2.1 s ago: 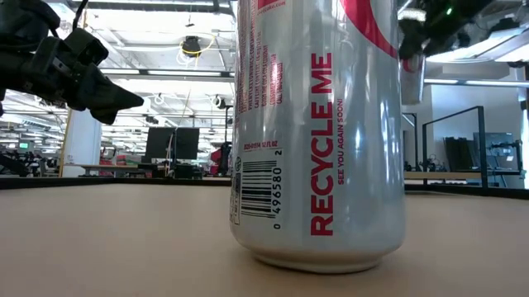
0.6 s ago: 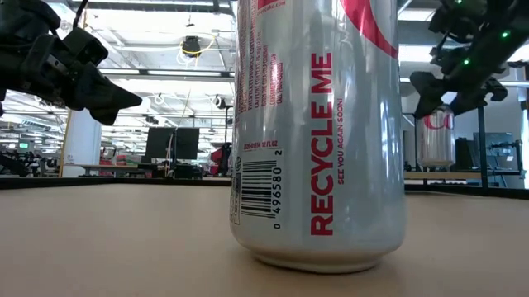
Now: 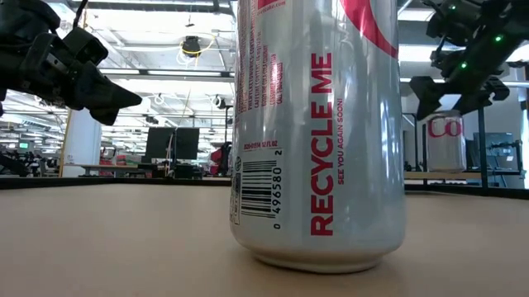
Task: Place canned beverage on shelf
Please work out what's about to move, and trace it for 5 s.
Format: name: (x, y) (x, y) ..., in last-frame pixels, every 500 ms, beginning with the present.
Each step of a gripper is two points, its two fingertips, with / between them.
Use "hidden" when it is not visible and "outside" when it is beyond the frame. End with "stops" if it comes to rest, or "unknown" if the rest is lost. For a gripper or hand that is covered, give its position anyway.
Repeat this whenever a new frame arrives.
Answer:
silver Diet Coke can: (446, 141) (446, 141) (446, 141) (446, 141) (446, 141) (442, 142) (440, 143) (440, 143) (433, 144) (430, 145) (427, 145)
robot's right gripper: (412, 128)/(443, 128) (408, 115)/(431, 115) (393, 76)/(408, 84) (455, 97)/(455, 97) (456, 116)/(456, 116) (444, 121)/(444, 121) (433, 121)/(433, 121) (444, 125)/(445, 125) (433, 130)/(433, 130) stops

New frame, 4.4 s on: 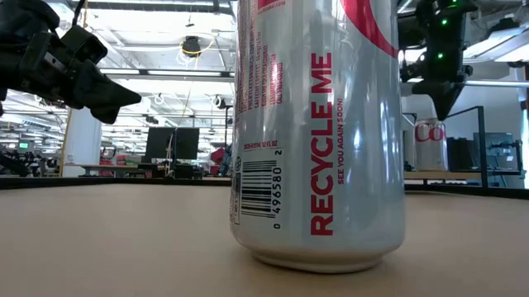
silver Diet Coke can: (431, 144) (428, 145) (425, 146) (424, 146) (424, 146) (423, 146) (419, 147) stops
robot's left gripper: (138, 98)/(138, 98) (138, 98)/(138, 98) (138, 98)/(138, 98) (138, 98)/(138, 98) (138, 98)/(138, 98) (136, 97)/(136, 97) (135, 96)/(135, 96) (133, 95)/(133, 95) (137, 85)/(137, 85) outside outside
robot's right gripper: (438, 130)/(438, 130) (436, 129)/(436, 129) (428, 128)/(428, 128) (428, 130)/(428, 130) (429, 119)/(429, 119) (424, 130)/(424, 130) (420, 131)/(421, 131) (421, 133)/(421, 133) (386, 75)/(386, 75) (348, 7)/(349, 8) outside

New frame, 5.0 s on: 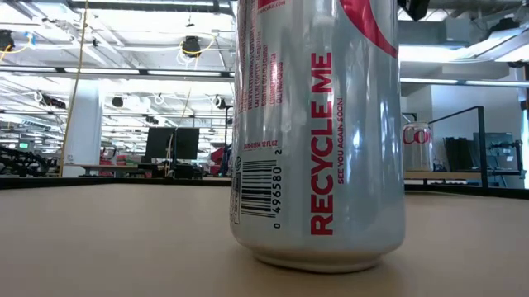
silver Diet Coke can: (318, 125) (318, 125) (318, 125) (316, 125) (305, 122) (298, 120) (300, 123) (293, 134) (307, 145) (312, 149) (310, 149)
robot's left gripper: outside outside outside (369, 7)/outside (325, 23)/outside (286, 48)/(337, 3) (275, 115)/(300, 98) (280, 95)/(290, 84) (304, 116)/(314, 114) (309, 126)/(317, 119) (306, 112)/(311, 101)
robot's right gripper: outside outside outside outside outside outside outside outside (386, 6)/(386, 7) (377, 13)/(377, 14) (378, 13)/(378, 14)

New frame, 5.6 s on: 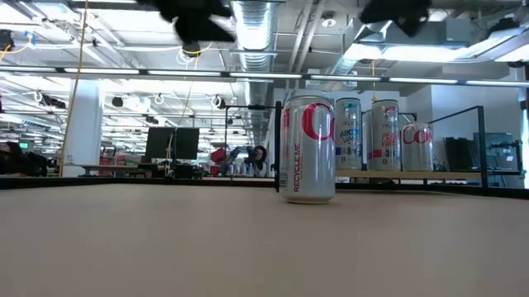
silver Diet Coke can: (308, 149) (308, 149) (308, 149) (308, 149) (308, 149) (315, 144) (350, 114) (405, 93) (434, 107) (435, 125) (433, 133)
robot's left gripper: (238, 36)/(236, 14) (185, 74)/(174, 52) (182, 70)/(170, 52) (182, 71)/(174, 56) (183, 65)/(175, 49) (183, 66)/(175, 50) (183, 66)/(176, 50) stops
robot's right gripper: (359, 31)/(359, 32) (298, 34)/(298, 50) (305, 81)/(295, 95) (316, 93)/(297, 106) (317, 118)/(296, 125) (313, 129)/(295, 133) (337, 93)/(319, 104) (408, 84)/(399, 88) (426, 97)/(425, 97) (421, 126)/(423, 123) (421, 130)/(426, 128)

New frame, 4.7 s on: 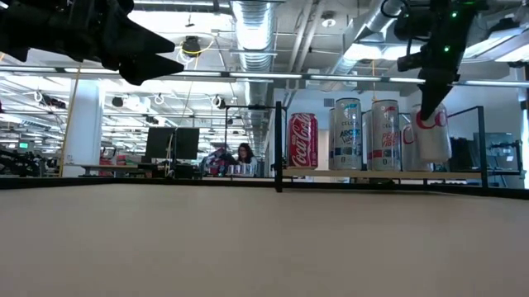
robot's right gripper: (418, 128)/(422, 125) (419, 130)/(426, 128) (418, 137)/(425, 136) (417, 138)/(424, 136) (418, 138)/(426, 136) (418, 138)/(426, 136) (416, 135)/(423, 130) (413, 110)/(420, 109) (425, 121)/(426, 120) (430, 124)/(430, 124) (428, 124)/(428, 124)

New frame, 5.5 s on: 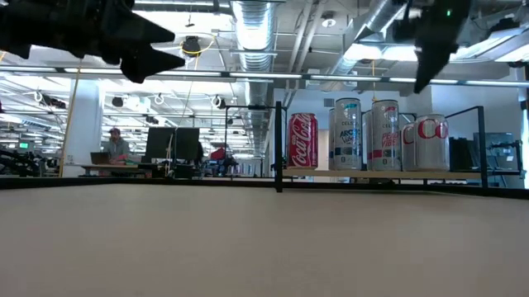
robot's left gripper: (184, 59)/(175, 37) (190, 58)/(184, 36) (161, 35)/(160, 30) (153, 60)/(153, 60) (144, 77)/(144, 77) (138, 81)/(138, 81) stops
robot's right gripper: (413, 105)/(413, 105) (352, 68)/(352, 69) (340, 57)/(340, 58) (308, 99)/(308, 99) (349, 103)/(349, 103) (372, 104)/(372, 104) (381, 128)/(381, 129) (384, 138)/(384, 139) stops

